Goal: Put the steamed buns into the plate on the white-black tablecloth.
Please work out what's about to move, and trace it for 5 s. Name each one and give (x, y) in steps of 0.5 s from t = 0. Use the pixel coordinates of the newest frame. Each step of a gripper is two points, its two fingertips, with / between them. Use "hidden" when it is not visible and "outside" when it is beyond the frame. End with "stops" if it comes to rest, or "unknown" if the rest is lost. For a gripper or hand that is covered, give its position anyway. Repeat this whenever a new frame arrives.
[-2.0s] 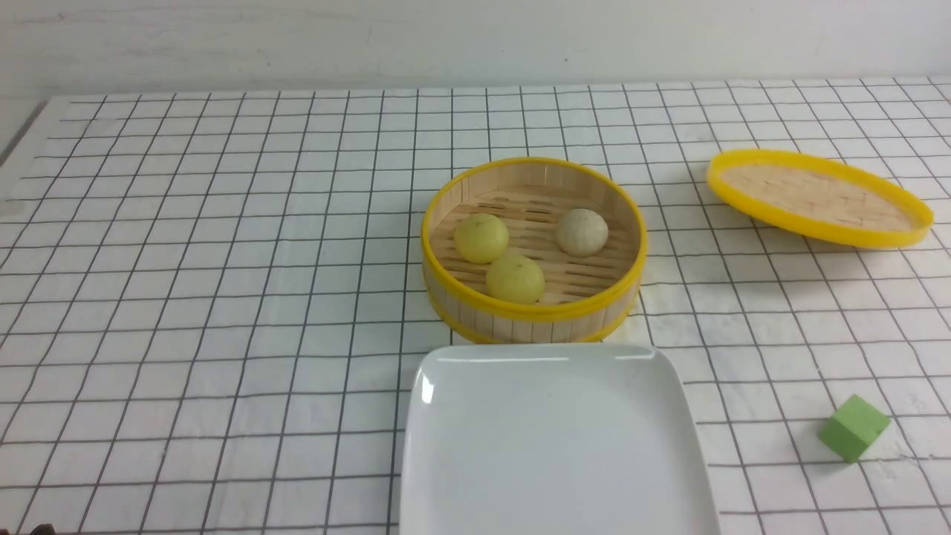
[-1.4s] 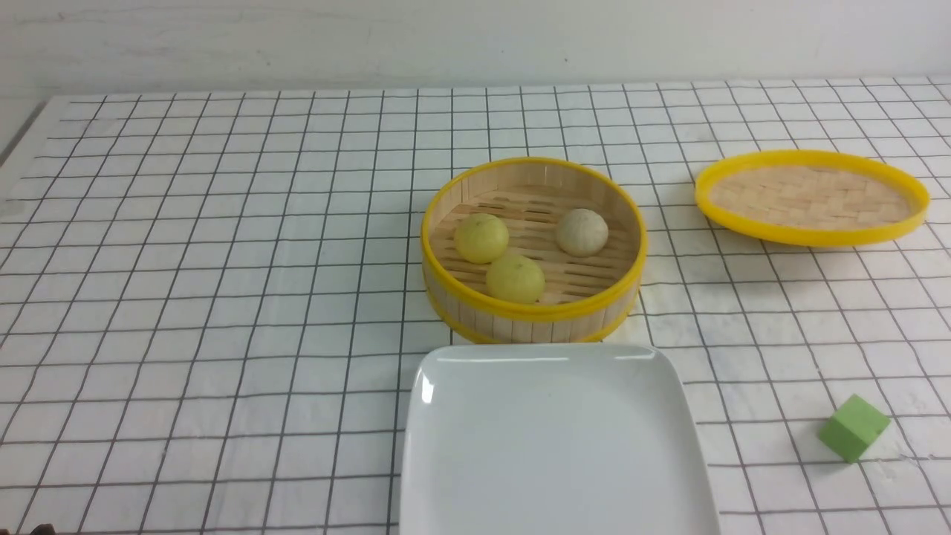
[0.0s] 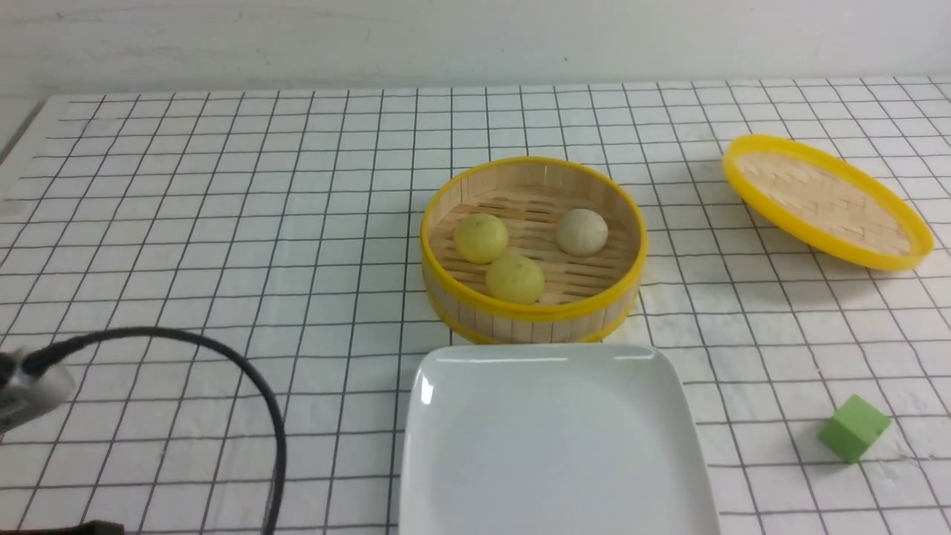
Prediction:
beige steamed bun: (581, 232) (581, 232) (581, 232) (602, 290) (637, 386) (640, 416) (637, 429) (635, 437) stops
yellow steamed bun: (516, 279) (516, 279) (516, 279) (516, 279) (516, 279) (516, 279) (516, 279) (516, 279) (517, 280) (512, 233) (494, 217)
robot's left gripper: outside outside outside outside outside (116, 513)/(133, 506) (121, 434)/(148, 427) (414, 324)/(421, 322) (499, 241)/(545, 247) (513, 266)/(519, 267) (457, 122)/(460, 122)
robot's right gripper: outside (733, 375)/(737, 375) (598, 236)/(631, 227) (586, 221)/(591, 220) (658, 320)/(662, 319) (607, 441)/(655, 428) (894, 400)/(900, 397) outside outside stops

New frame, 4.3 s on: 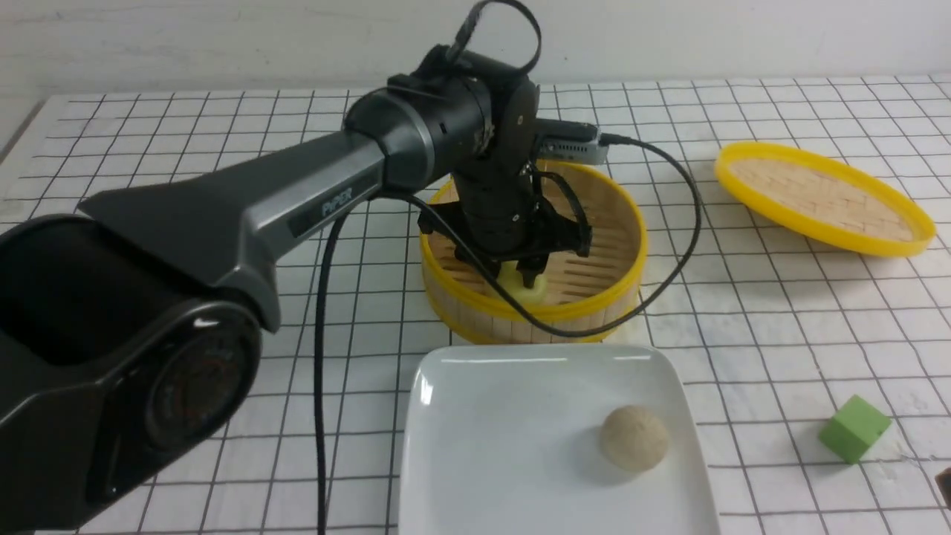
yellow steamed bun: (522, 281) (498, 160) (490, 302) (483, 414) (483, 412) (483, 412) (483, 412) hidden hidden hidden hidden
yellow steamed bun: hidden (481, 238) hidden hidden (481, 238) (478, 241) (432, 83) (505, 453) (509, 467) (514, 481) (517, 492)
robot's left gripper: (498, 270)/(532, 276) (497, 139)/(500, 140) (456, 364)/(462, 364) (460, 385)/(512, 391) (460, 188)/(514, 187) (480, 234)/(495, 234) (424, 77)/(427, 77) (491, 421)/(500, 424) (481, 454)/(536, 471) (501, 453)/(522, 460) (507, 459)/(508, 459)
robot's right gripper: outside outside (948, 494)/outside (946, 493)/outside (945, 493)/outside (943, 492)/outside (941, 492)/outside (937, 491)/outside outside outside outside

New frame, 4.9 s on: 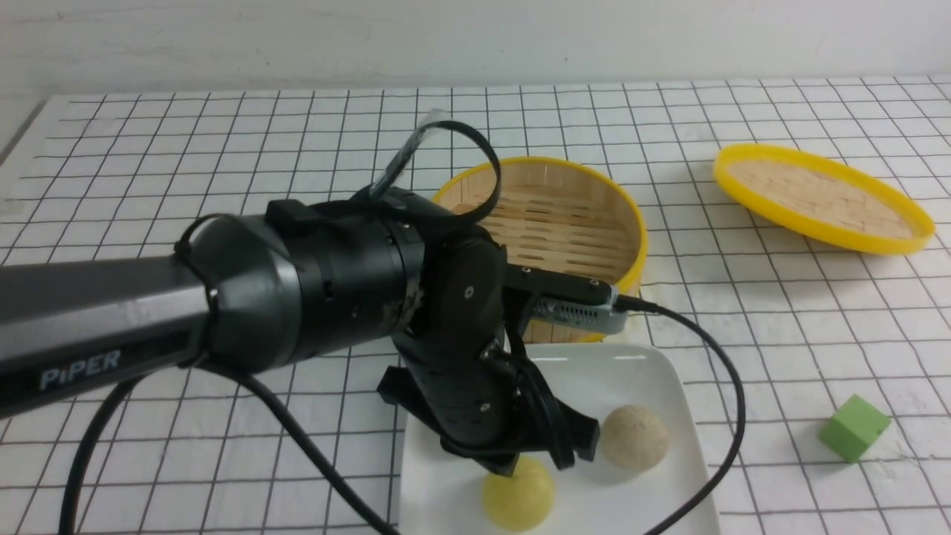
robot's left gripper: (508, 459)/(508, 459) (505, 457)/(508, 458) (514, 446)/(517, 447) (513, 429)/(517, 430) (390, 308)/(395, 310) (153, 414)/(155, 415) (163, 430)/(166, 429) (170, 493)/(175, 494) (70, 531)/(77, 531) outside outside

